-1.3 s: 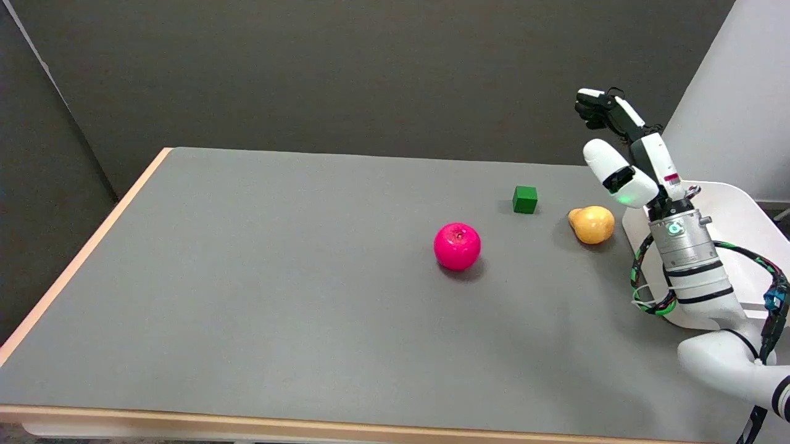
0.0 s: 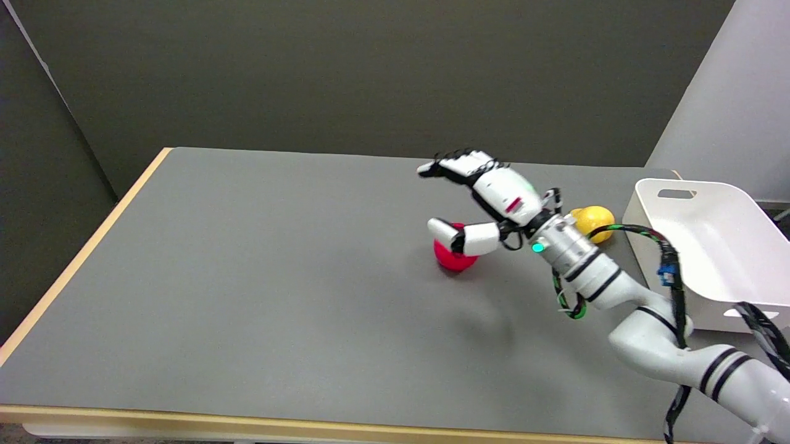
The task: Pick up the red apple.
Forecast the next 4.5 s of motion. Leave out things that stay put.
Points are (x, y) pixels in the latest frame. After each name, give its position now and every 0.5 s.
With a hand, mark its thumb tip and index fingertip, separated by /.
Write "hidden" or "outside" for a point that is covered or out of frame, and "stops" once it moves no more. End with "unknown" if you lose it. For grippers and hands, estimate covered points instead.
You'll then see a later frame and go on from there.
red apple: (457, 247) (457, 247) (457, 247) (459, 249) (460, 250) (460, 250) (462, 251) (467, 256) (466, 238) (495, 186)
white five-fingered robot hand: (430, 223)/(418, 171) (418, 254)/(411, 210) (428, 261)/(420, 222) (431, 264)/(423, 229) (434, 265)/(424, 234) (435, 266)/(425, 235) (439, 269)/(433, 241) (437, 277)/(440, 248) (432, 257)/(440, 227) (457, 201)/(468, 170)

